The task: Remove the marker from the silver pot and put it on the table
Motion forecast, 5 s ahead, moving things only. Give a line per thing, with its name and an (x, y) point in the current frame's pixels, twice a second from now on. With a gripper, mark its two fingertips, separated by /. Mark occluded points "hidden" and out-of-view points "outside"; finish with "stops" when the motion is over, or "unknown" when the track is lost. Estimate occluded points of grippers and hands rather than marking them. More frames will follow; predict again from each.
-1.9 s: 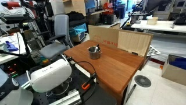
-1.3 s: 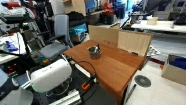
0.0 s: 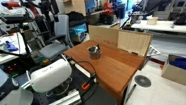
gripper: (57, 22)/(50, 21) (66, 20)/(58, 21) (76, 20)/(68, 20) (83, 22)/(75, 22) (91, 26)/(83, 25) (96, 33)/(88, 31) (100, 36)/(92, 35) (102, 42)/(94, 40) (106, 44)/(97, 43) (107, 45)/(98, 44) (105, 44)/(96, 43)

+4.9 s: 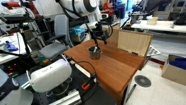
white marker with black cap: (95, 50) (95, 50) (95, 50) (95, 50) (94, 50) (93, 48) (91, 42) (92, 38) (97, 36) (102, 35) (107, 38)
gripper: (106, 44)/(97, 44) (103, 44)/(95, 43) (102, 46)/(94, 46) (99, 46)/(95, 46) (98, 46)/(96, 46) (95, 44)/(93, 44) (94, 37)/(92, 37) (95, 32)/(93, 32) (101, 29)/(99, 29) (108, 28)/(105, 28) (114, 31)/(111, 31)

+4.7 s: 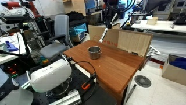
white marker with black cap: (104, 34) (108, 39) (112, 45) (116, 50) (117, 55) (122, 59) (125, 62) (125, 64) stops
gripper: (110, 29)/(107, 28) (115, 34)/(113, 33) (120, 39)/(117, 39) (121, 46)/(118, 45) (123, 51)/(121, 50) (126, 55)/(123, 53) (133, 57)/(130, 56) (136, 57)/(127, 53) (134, 54)/(123, 49) (134, 52)/(123, 47) (134, 41)/(123, 37)

